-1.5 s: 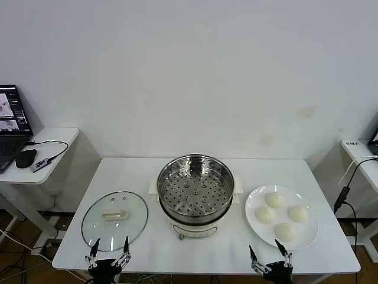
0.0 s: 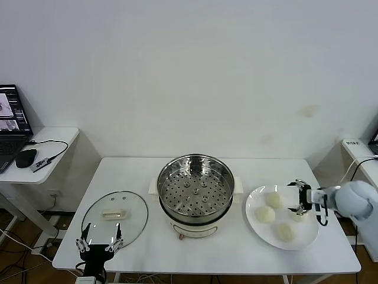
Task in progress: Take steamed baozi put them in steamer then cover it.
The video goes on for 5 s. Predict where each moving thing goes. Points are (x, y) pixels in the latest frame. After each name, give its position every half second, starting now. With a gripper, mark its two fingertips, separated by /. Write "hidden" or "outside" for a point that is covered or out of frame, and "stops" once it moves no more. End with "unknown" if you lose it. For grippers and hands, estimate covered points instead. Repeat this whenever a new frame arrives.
white baozi: (275, 200) (275, 200) (275, 200) (275, 200) (274, 193) (266, 167) (230, 151) (203, 161) (193, 170) (193, 174) (193, 174)
robot's left gripper: (92, 222)/(121, 223) (90, 220)/(119, 221) (88, 220)/(116, 220) (88, 220)/(116, 221) (88, 219)/(117, 220) (91, 216)/(119, 217) (87, 214)/(115, 215) (80, 213)/(108, 214) (78, 213)/(107, 213) (78, 213)/(107, 214) (82, 210)/(111, 212)
robot's right gripper: (287, 187)/(288, 209) (290, 191)/(293, 212) (279, 191)/(282, 210) (275, 194)/(277, 207) (277, 187)/(279, 200) (267, 154)/(269, 168) (219, 145)/(224, 159) (190, 157)/(200, 168) (189, 169)/(201, 176) (187, 165)/(205, 175) (211, 151)/(226, 170)

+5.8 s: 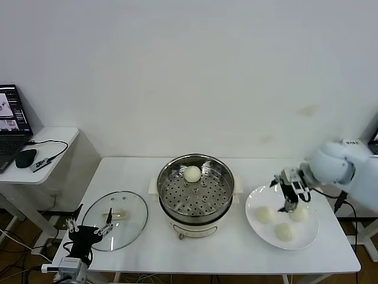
white baozi: (265, 215) (265, 215) (265, 215) (266, 213) (258, 195) (246, 168) (208, 166) (181, 180) (174, 188) stops
robot's left gripper: (84, 203)/(112, 207) (80, 205)/(108, 209) (78, 206)/(106, 209) (78, 206)/(106, 210) (79, 205)/(107, 208) (81, 199)/(109, 203) (77, 198)/(106, 201) (74, 196)/(104, 199) (74, 197)/(104, 200) (76, 195)/(106, 198) (84, 198)/(113, 202)
robot's right gripper: (273, 192)/(279, 214) (275, 202)/(281, 224) (267, 206)/(271, 224) (264, 207)/(268, 221) (272, 192)/(276, 207) (249, 157)/(252, 173) (202, 156)/(204, 172) (178, 177)/(180, 192) (175, 179)/(177, 198) (205, 163)/(212, 184) (258, 181)/(267, 204)

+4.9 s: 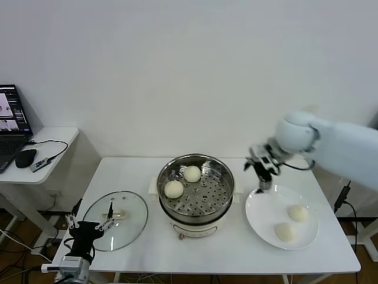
white baozi: (285, 231) (285, 231) (285, 231) (286, 231) (287, 230) (290, 223) (284, 205) (253, 186) (221, 166) (198, 188) (195, 199)
robot's left gripper: (83, 197)/(112, 201) (88, 203)/(117, 207) (88, 206)/(116, 209) (85, 205)/(113, 208) (85, 205)/(113, 208) (84, 203)/(113, 207) (85, 200)/(114, 204) (85, 199)/(113, 203) (79, 200)/(108, 203) (74, 201)/(103, 204) (73, 202)/(103, 204)
robot's right gripper: (249, 175)/(258, 198) (282, 200)/(290, 223) (288, 217)/(296, 240) (285, 224)/(292, 244) (285, 225)/(290, 241) (287, 218)/(292, 233) (287, 196)/(291, 210) (266, 161)/(269, 176) (219, 162)/(225, 176) (192, 185)/(202, 197) (191, 199)/(203, 209)

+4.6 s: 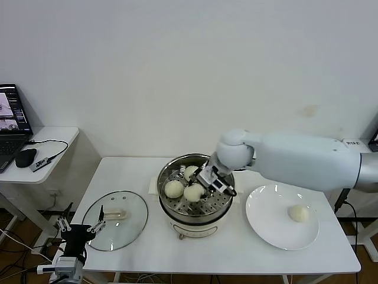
white baozi: (194, 192) (195, 201) (197, 207) stops
white baozi: (298, 213) (298, 213) (298, 213) (298, 213) (298, 213) (298, 213) (298, 213) (298, 213) (298, 213) (300, 207) (287, 183)
robot's left gripper: (74, 201)/(103, 204) (73, 202)/(103, 204) (74, 202)/(103, 204) (74, 198)/(104, 201) (79, 194)/(108, 198) (80, 197)/(109, 202) (79, 200)/(107, 204) (79, 200)/(107, 204) (78, 200)/(106, 204) (78, 200)/(106, 204) (81, 198)/(109, 202)
robot's right gripper: (190, 189)/(201, 201) (190, 201)/(204, 211) (189, 193)/(209, 208) (205, 164)/(220, 184) (263, 169)/(269, 192) (289, 190)/(293, 213) (300, 200)/(303, 221) (304, 204)/(306, 223) (302, 207)/(303, 222) (302, 204)/(303, 216) (291, 178)/(291, 191)

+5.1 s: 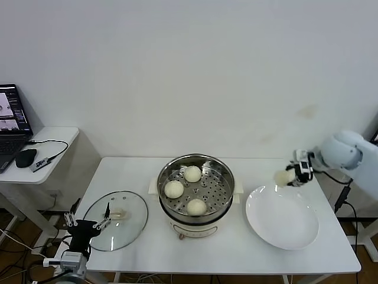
white baozi: (284, 177) (241, 168) (216, 172) (212, 181) (213, 184) stops
robot's left gripper: (81, 197)/(110, 201) (81, 197)/(109, 201) (79, 198)/(107, 202) (79, 198)/(107, 202) (79, 198)/(107, 202) (80, 198)/(108, 202) (80, 198)/(108, 202) (83, 199)/(111, 203) (91, 194)/(111, 206) (105, 206)/(111, 221) (108, 201)/(112, 216)
robot's right gripper: (285, 171)/(286, 185) (242, 156)/(242, 171) (218, 167)/(217, 181) (218, 179)/(218, 192) (217, 173)/(216, 194) (216, 162)/(213, 184) (235, 145)/(224, 168) (264, 138)/(242, 153) (318, 188)/(291, 191) (314, 218)/(288, 219) (310, 231)/(285, 232)

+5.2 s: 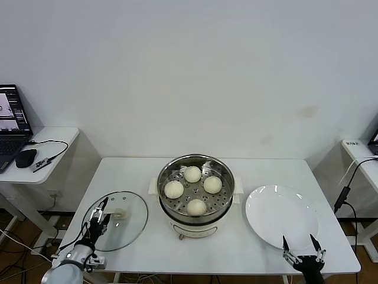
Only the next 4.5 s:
round glass lid: (115, 221) (115, 221) (113, 221) (102, 212) (91, 204) (117, 185) (146, 175) (175, 174) (193, 179) (195, 183)
robot's left gripper: (109, 197)/(112, 211) (114, 191)/(117, 206) (113, 197)/(115, 204) (108, 195)/(109, 197) (93, 182)/(94, 184) (108, 160)/(109, 161) (146, 148)/(146, 150) (174, 150)/(175, 151) (192, 153)/(192, 155) (195, 157)/(195, 159)
robot's right gripper: (310, 234)/(284, 234) (309, 237)/(283, 238) (307, 236)/(282, 238) (303, 234)/(278, 236) (297, 232)/(272, 235) (293, 230)/(268, 234) (287, 231)/(263, 236) (280, 234)/(257, 241) (276, 235)/(253, 242) (274, 236)/(251, 243)

